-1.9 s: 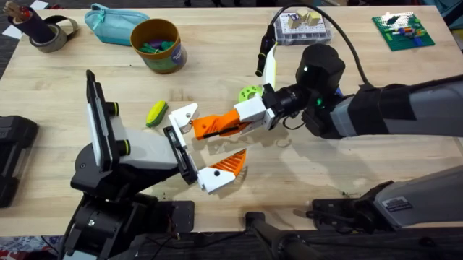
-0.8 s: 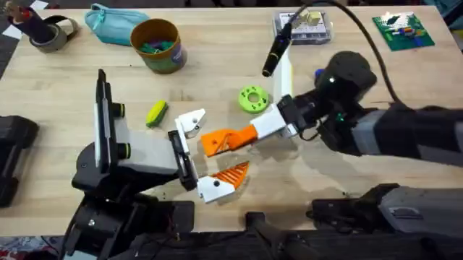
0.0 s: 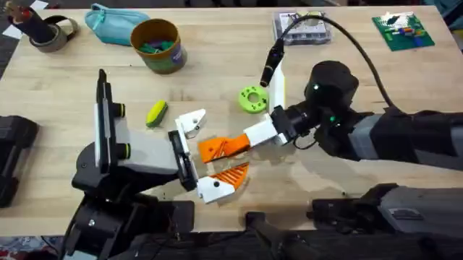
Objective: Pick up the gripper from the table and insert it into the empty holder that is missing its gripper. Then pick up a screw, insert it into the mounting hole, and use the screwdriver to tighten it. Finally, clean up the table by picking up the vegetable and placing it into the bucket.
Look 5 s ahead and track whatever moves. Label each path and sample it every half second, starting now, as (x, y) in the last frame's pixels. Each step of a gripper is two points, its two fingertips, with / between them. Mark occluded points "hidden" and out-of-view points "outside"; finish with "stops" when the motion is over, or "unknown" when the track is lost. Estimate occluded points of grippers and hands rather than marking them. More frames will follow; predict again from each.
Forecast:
orange gripper finger: (218, 148) (217, 147) (216, 137) (218, 141) (218, 140) (216, 136) (215, 134) (215, 131) (209, 129) (206, 125) (205, 123)
robot's right gripper: (227, 153)/(227, 153) (226, 152)/(226, 152) (224, 139)/(224, 139) (227, 145)/(227, 145) (226, 143)/(226, 143) (224, 141)/(224, 141) (223, 139)/(223, 139) (222, 136)/(222, 136) (216, 134)/(216, 134) (209, 127)/(209, 127) (211, 126)/(211, 126)

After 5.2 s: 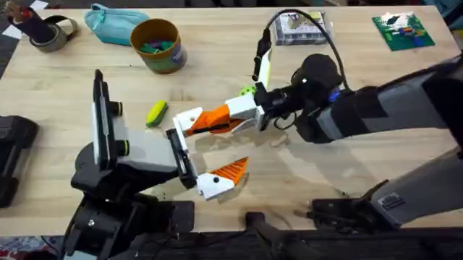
robot's right gripper: (210, 125)/(210, 125) (212, 124)/(212, 124) (209, 125)/(209, 125) (208, 123)/(208, 123) (208, 120)/(208, 120) (209, 119)/(209, 119) (208, 119)/(208, 119) (208, 119)/(208, 119) (204, 104)/(209, 124) (209, 98)/(213, 119) (232, 91)/(232, 113)

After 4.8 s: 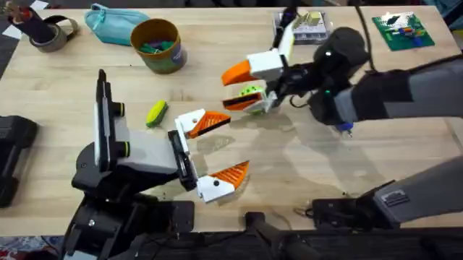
robot's right gripper: (225, 82)/(225, 104) (231, 100)/(230, 118) (220, 108)/(222, 124) (217, 112)/(219, 121) (216, 116)/(217, 121) (217, 119)/(217, 119) (217, 119)/(217, 119) (221, 123)/(221, 123) (216, 120)/(216, 120) stops

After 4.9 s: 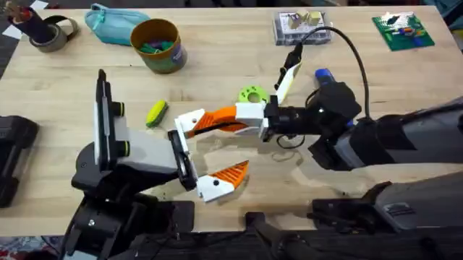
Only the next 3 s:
robot's right gripper: (216, 120)/(216, 120) (216, 120)/(216, 120) (215, 118)/(216, 124) (214, 112)/(217, 130) (216, 109)/(219, 128) (224, 100)/(226, 119) (243, 55)/(254, 77)

